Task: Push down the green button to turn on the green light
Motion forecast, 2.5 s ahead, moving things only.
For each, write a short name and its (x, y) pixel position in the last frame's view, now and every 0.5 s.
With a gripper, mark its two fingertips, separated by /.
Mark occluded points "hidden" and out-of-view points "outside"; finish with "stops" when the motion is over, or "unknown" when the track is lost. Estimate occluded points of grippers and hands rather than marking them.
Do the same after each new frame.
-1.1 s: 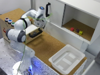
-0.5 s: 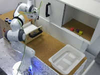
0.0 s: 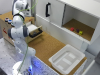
gripper: (25, 17)/(19, 16) (17, 17)/(11, 17) (14, 18)/(12, 18) (13, 19)/(13, 19) (14, 20)/(14, 20) (15, 20)/(15, 20)

